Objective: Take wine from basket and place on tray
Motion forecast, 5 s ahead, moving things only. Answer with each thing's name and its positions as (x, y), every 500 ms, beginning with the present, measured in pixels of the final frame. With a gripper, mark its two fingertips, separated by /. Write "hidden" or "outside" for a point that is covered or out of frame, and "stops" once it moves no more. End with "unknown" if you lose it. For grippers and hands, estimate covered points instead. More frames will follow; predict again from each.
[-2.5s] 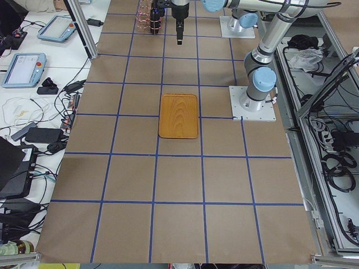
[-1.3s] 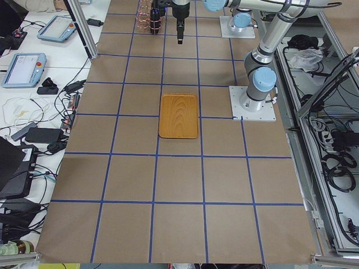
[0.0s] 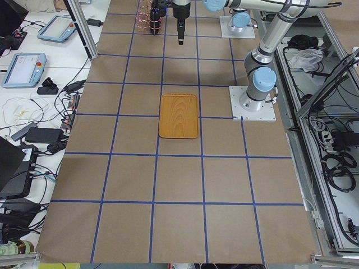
dark wine bottle: (156, 13) (156, 13) (156, 13) (156, 13) (156, 13) (156, 13) (156, 12) (156, 9) (155, 6) hidden hidden

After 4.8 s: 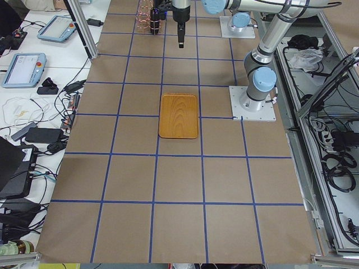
dark wine bottle: hidden hidden (166, 15) (173, 35) (176, 42) (178, 47) (179, 48) stops
robot's left gripper: (181, 48)/(182, 37) (181, 49)/(182, 38) (181, 50)/(182, 39) (179, 52)/(179, 41) (178, 55)/(178, 44) (177, 58)/(178, 46) (178, 58)/(178, 47) (177, 59)/(177, 47) (176, 54)/(177, 43) (175, 39)/(177, 28) (178, 32)/(181, 22)
robot's right gripper: outside outside outside (174, 23)/(175, 20) (175, 32)/(176, 28) (177, 35)/(179, 32) (178, 36)/(180, 33) (175, 32)/(179, 24) outside outside outside

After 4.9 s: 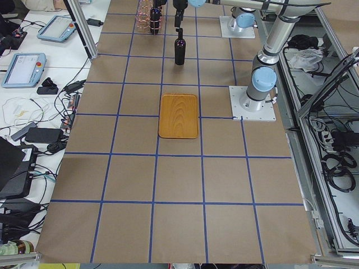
dark wine bottle: (180, 49) (180, 49) (180, 49) (180, 49) (179, 49) (177, 49) (176, 56) (175, 74) (175, 92) (176, 100) (179, 102)
robot's left gripper: (178, 32)/(181, 22) (179, 34)/(182, 24) (177, 38)/(180, 30) (178, 39)/(180, 31) (179, 38)/(181, 34) (179, 38)/(181, 34) (172, 39)/(174, 36) (163, 56)/(165, 52) (170, 80)/(172, 76) (175, 91)/(176, 86) (177, 94)/(178, 89)

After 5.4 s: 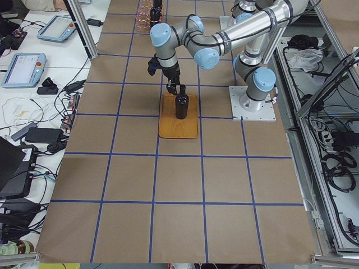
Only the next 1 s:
robot's left gripper: (176, 94)/(178, 85) (173, 83)/(174, 69) (172, 55)/(173, 44)

